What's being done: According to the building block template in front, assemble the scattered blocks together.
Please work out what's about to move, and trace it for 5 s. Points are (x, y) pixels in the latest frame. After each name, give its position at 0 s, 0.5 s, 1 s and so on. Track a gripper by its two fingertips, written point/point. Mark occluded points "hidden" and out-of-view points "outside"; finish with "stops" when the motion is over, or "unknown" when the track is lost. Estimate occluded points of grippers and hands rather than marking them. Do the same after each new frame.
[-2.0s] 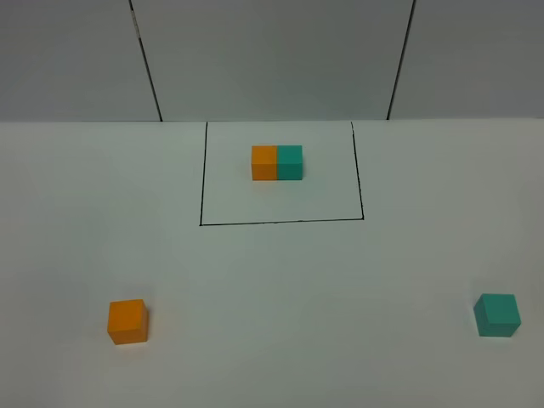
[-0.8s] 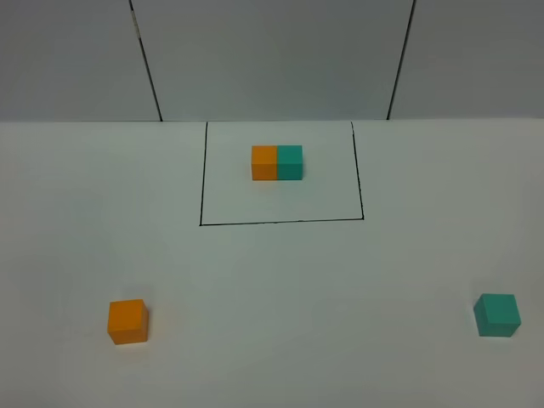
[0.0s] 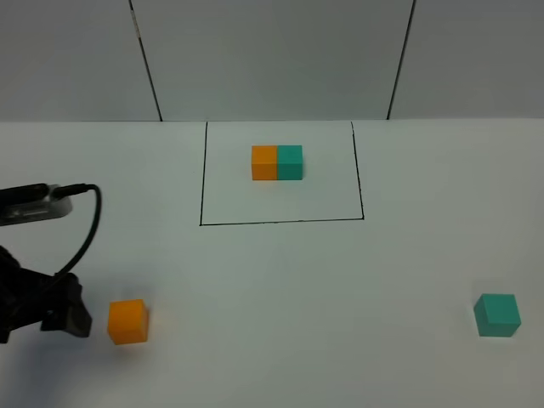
orange cube: (128, 321) (128, 321) (128, 321) (128, 322) (141, 313) (201, 272) (251, 244) (266, 254) (271, 256) stops
left gripper: (3, 342)/(85, 335) (57, 319)/(135, 321) (82, 324)/(155, 325) (94, 329)/(157, 330) (121, 320)/(160, 320) (195, 288)/(210, 271) (253, 266)/(251, 237) (264, 278)/(267, 246) (270, 282)/(271, 247) (274, 277)/(273, 240) (238, 213)/(242, 183)

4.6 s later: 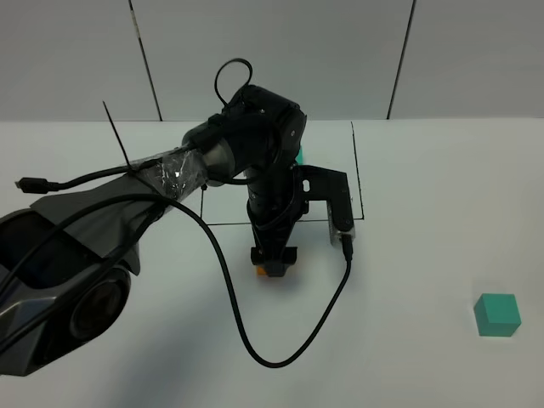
left gripper: (275, 275)/(274, 238) (223, 189)/(229, 161) (135, 115)/(144, 95) (44, 81)/(51, 65) outside outside outside outside outside outside outside

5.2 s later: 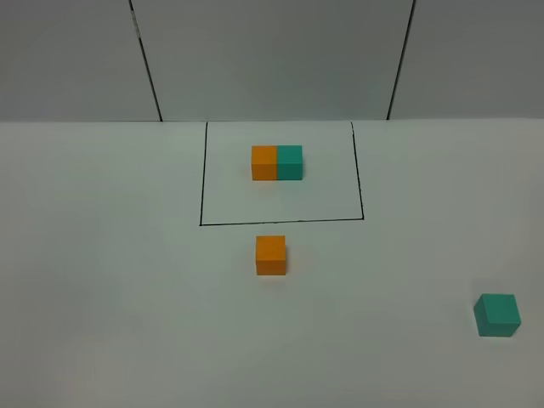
teal cube: (497, 315) (497, 315) (497, 315) (497, 315) (490, 297) (449, 266) (378, 257) (321, 256) (306, 253) (303, 254) (301, 255)
right gripper: outside outside (453, 306)/(533, 307) (455, 322)/(534, 322) (461, 314)/(519, 305) (437, 295)/(463, 266) (379, 284)/(385, 251) (330, 280)/(324, 247) (317, 282)/(313, 246) stops

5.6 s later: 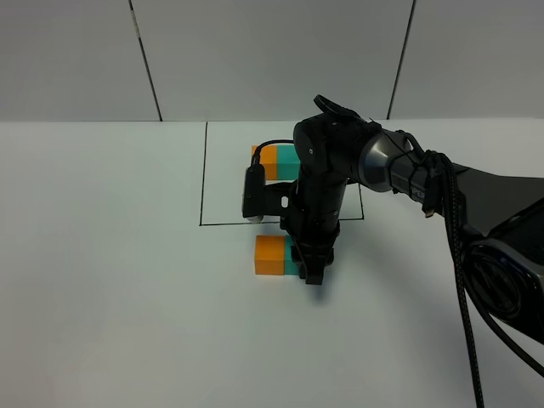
right gripper: (314, 283)/(310, 247) (311, 283)/(309, 243) (306, 250)/(311, 218) (399, 199)/(401, 174) (483, 215)/(488, 192) (542, 229)/(542, 209) outside outside outside outside outside

